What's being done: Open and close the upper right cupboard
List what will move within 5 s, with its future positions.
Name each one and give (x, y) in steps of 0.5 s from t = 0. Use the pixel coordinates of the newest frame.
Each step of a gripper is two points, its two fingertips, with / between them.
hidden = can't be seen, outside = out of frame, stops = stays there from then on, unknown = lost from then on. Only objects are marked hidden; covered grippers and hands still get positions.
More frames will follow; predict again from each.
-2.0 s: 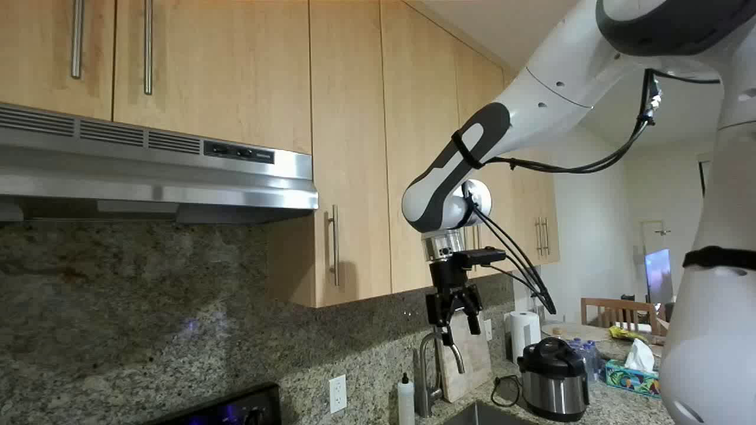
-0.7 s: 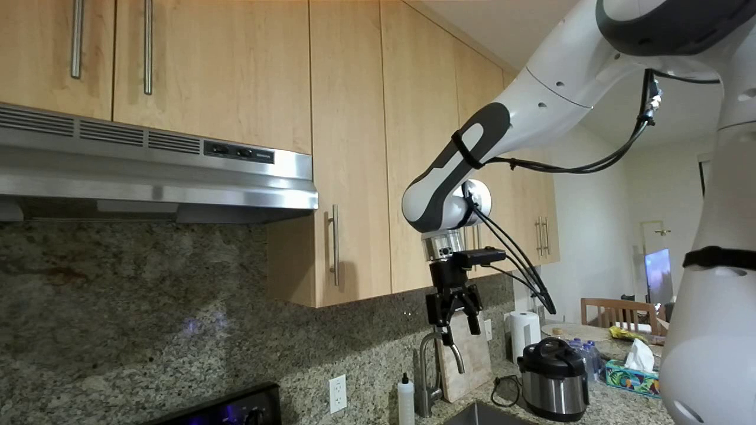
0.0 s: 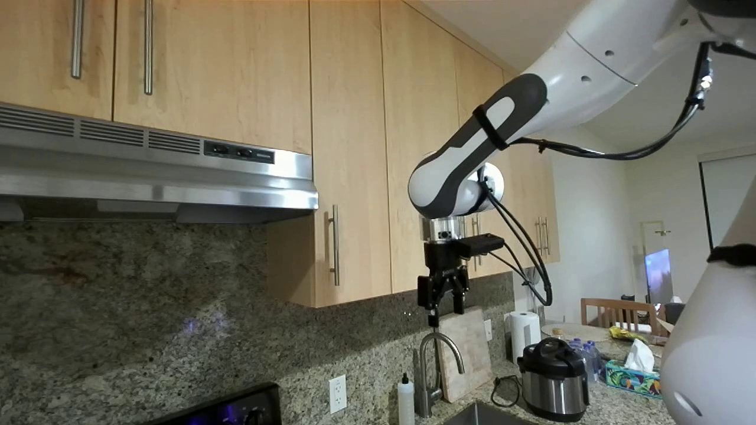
gripper: (459, 312)/(435, 325) (435, 273)/(411, 285) (398, 240)/(367, 244) (387, 244)/(355, 245) (376, 253)/(344, 256) (362, 251)/(330, 257) (359, 250)/(326, 256) (358, 247)/(327, 253) (359, 249)/(329, 255) (363, 256)/(332, 261) (364, 258)/(333, 262)

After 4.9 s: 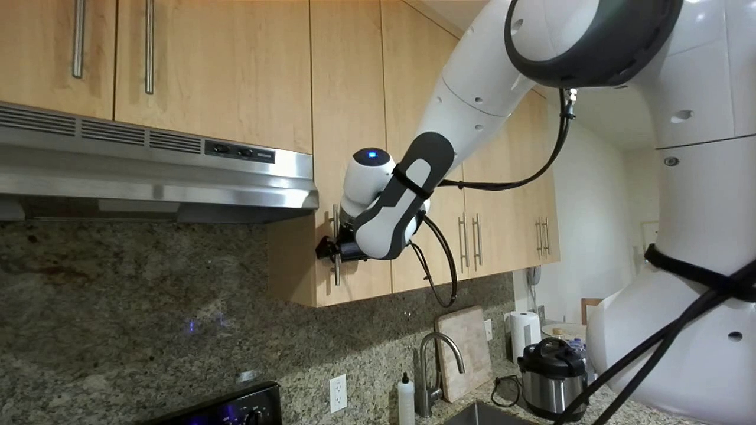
gripper: (363, 258)/(332, 263) (365, 258)/(334, 260) (368, 257)/(336, 258) (370, 257)/(337, 258) (408, 259)/(376, 261) (402, 261)/(370, 264) (375, 253)/(342, 260) (360, 233)/(329, 243) (363, 242)/(333, 253) (363, 248)/(333, 259) (364, 256)/(334, 267)

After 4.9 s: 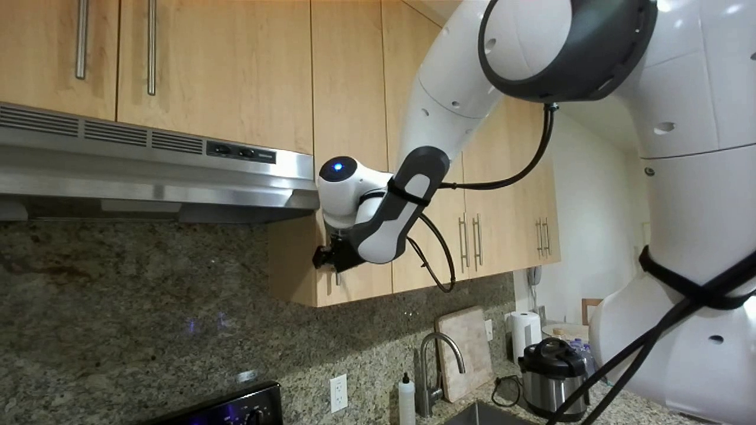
narrow wooden cupboard door with metal handle: (350, 150) (351, 151) (352, 151) (354, 151) (356, 151) (357, 151) (360, 151) (368, 152) (378, 152) (391, 153) (396, 153)
gripper: (364, 255)/(334, 266) (366, 259)/(336, 266) (373, 261)/(341, 264) (379, 262)/(346, 263) (384, 263)/(350, 263) (388, 264)/(354, 263) (392, 263)/(359, 263) (402, 261)/(370, 263) (428, 257)/(397, 263) (473, 263)/(445, 273) (503, 261)/(476, 273)

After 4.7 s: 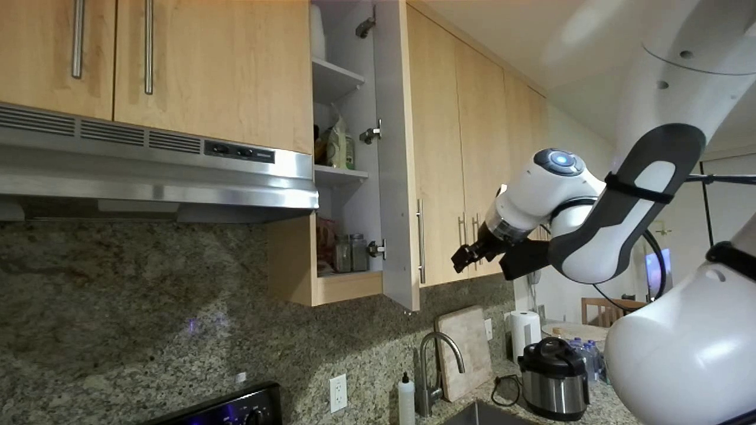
gripper: (486, 260)/(458, 270) (501, 268)/(475, 281) (465, 282)/(439, 299) (439, 259)/(406, 271) (432, 213)/(397, 223) (438, 213)/(407, 222) (441, 231)/(413, 240) (460, 235)/(431, 242) (466, 237)/(437, 243) (466, 271)/(439, 280) (467, 341)/(440, 356)

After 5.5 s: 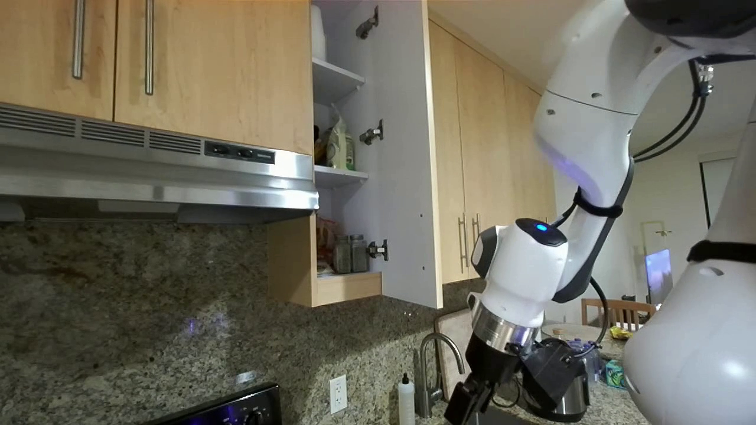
gripper: (479, 408)/outside (489, 413)/outside (473, 385)/(450, 416) (456, 323)/(428, 344) (459, 288)/(428, 304) (459, 286)/(428, 302) (459, 282)/(427, 297) (482, 249)/(449, 262) (509, 216)/(472, 222) (514, 199)/(476, 203) (517, 192)/(479, 195)

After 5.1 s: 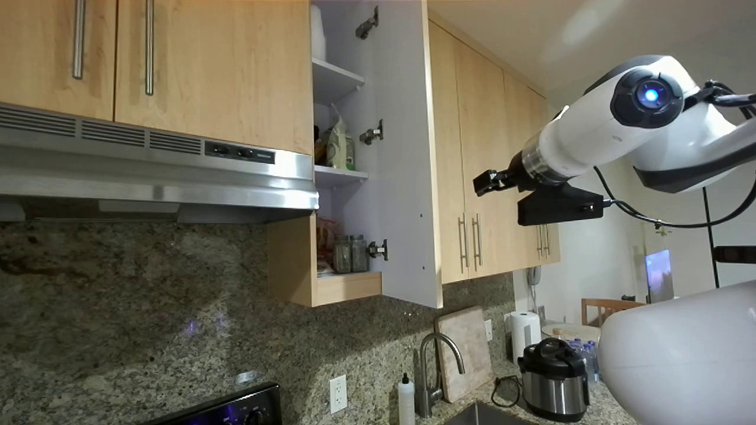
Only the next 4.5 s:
narrow wooden cupboard door with metal handle: (408, 151) (408, 151) (408, 151) (406, 151) (402, 152) (397, 153) (389, 153) (377, 153) (367, 153) (360, 152)
gripper: (517, 188)/(480, 192) (504, 176)/(469, 180) (489, 169)/(457, 175) (475, 175)/(445, 181) (460, 175)/(431, 182) (445, 172)/(417, 179) (433, 170)/(404, 177) (415, 168)/(387, 176) (389, 164)/(361, 171) (370, 158)/(342, 164)

